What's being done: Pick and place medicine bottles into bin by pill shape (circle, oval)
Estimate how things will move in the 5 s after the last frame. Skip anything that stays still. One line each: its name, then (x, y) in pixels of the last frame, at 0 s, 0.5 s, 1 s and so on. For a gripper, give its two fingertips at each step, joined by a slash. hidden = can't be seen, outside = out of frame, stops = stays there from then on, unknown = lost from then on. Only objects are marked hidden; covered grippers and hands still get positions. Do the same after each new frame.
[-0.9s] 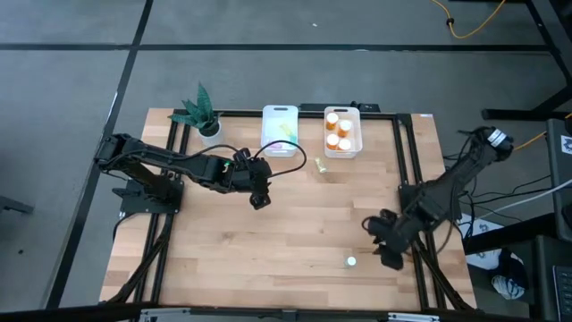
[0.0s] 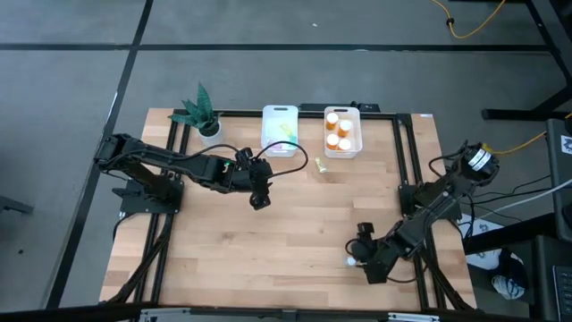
pale teal bottle with white cap: (349, 262) hidden hidden (289, 138) (279, 136) (273, 133) stops
yellow bottle with white cap: (320, 165) (320, 165) (320, 165) (320, 165) (320, 165) (320, 165) (320, 165) (320, 165) (320, 165) hidden (285, 123)
robot's right gripper: (356, 265)/(353, 248) (346, 263)/(343, 252) (319, 206)/(318, 201) (286, 141)/(287, 135) (274, 141)/(277, 131) (293, 148)/(298, 137) (321, 181)/(327, 172) (320, 172)/(330, 165) (319, 170)/(325, 165) (300, 162)/(302, 159) (287, 141)/(288, 139)

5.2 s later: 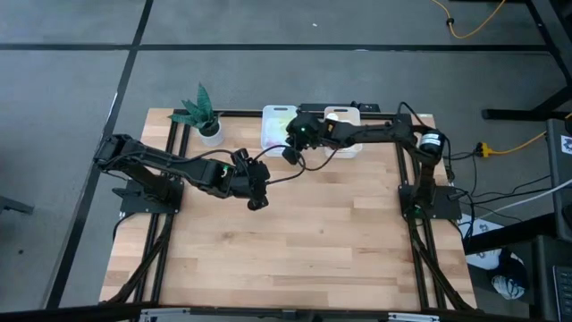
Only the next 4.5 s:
robot's left gripper: (262, 167)/(268, 181) (262, 167)/(268, 181) (234, 170)/(242, 182) (241, 174)/(242, 187) (235, 175)/(237, 187) stops
robot's right gripper: (286, 140)/(288, 139) (314, 166)/(315, 164) (341, 203)/(341, 201) (348, 204)/(348, 201) (353, 197)/(352, 195) stops

